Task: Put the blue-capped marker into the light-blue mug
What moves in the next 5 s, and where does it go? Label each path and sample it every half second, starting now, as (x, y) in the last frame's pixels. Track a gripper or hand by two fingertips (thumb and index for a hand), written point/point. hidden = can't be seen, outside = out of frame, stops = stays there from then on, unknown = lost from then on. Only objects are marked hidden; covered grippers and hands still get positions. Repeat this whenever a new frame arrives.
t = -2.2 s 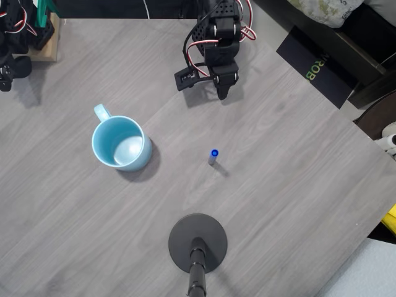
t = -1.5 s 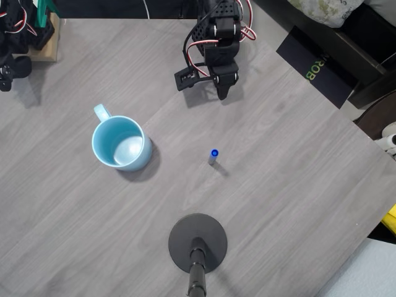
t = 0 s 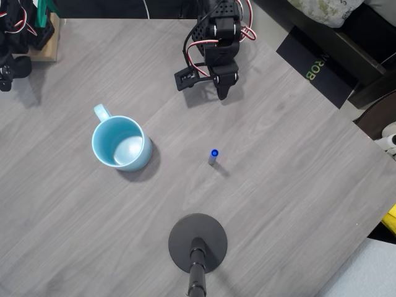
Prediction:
human hand: outside outside outside outside outside outside outside (5, 85)/(9, 81) (12, 74)/(12, 62) outside outside
gripper: (220, 99)/(220, 99) (220, 99)/(220, 99) (220, 99)/(220, 99) (220, 99)/(220, 99) (220, 99)/(220, 99) (220, 99)/(220, 99) (220, 99)/(220, 99) (221, 99)/(221, 99) (203, 105)/(203, 105) (183, 114)/(189, 116) (183, 126)/(205, 131)

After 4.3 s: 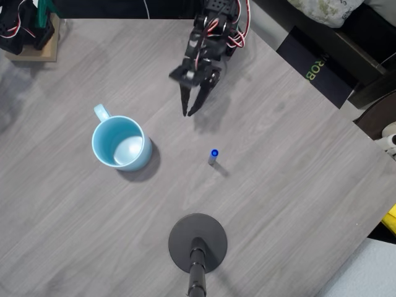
blue-capped marker: (213, 157) (213, 157) (213, 157) (213, 157) (213, 157) (212, 157) (210, 156) (200, 154) (184, 149) (175, 139) (161, 128)
gripper: (186, 115)/(186, 116) (190, 111)/(207, 114) (188, 145)/(209, 149) (200, 148)/(220, 150) (205, 156)/(225, 158) (208, 159)/(216, 159) (208, 159)/(213, 159) (195, 156)/(201, 156) (172, 143)/(178, 144) (166, 132)/(172, 134) (160, 108)/(166, 109)

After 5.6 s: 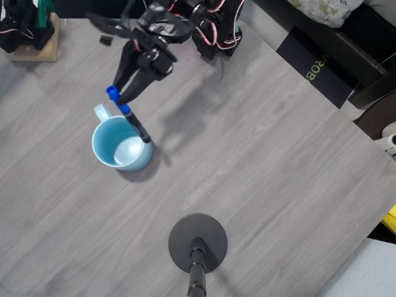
blue-capped marker: (128, 114) (116, 114) (120, 119) (128, 133) (115, 144) stops
human hand: outside outside outside outside outside (18, 92)/(26, 79) (27, 87)/(32, 73) (24, 80)/(22, 59) outside outside outside
gripper: (113, 100)/(116, 103) (98, 103)/(101, 106) (100, 106)/(113, 120) (151, 112)/(151, 112) (204, 121)/(204, 121) (222, 114)/(222, 114) (225, 110)/(225, 110) (218, 100)/(218, 100) stops

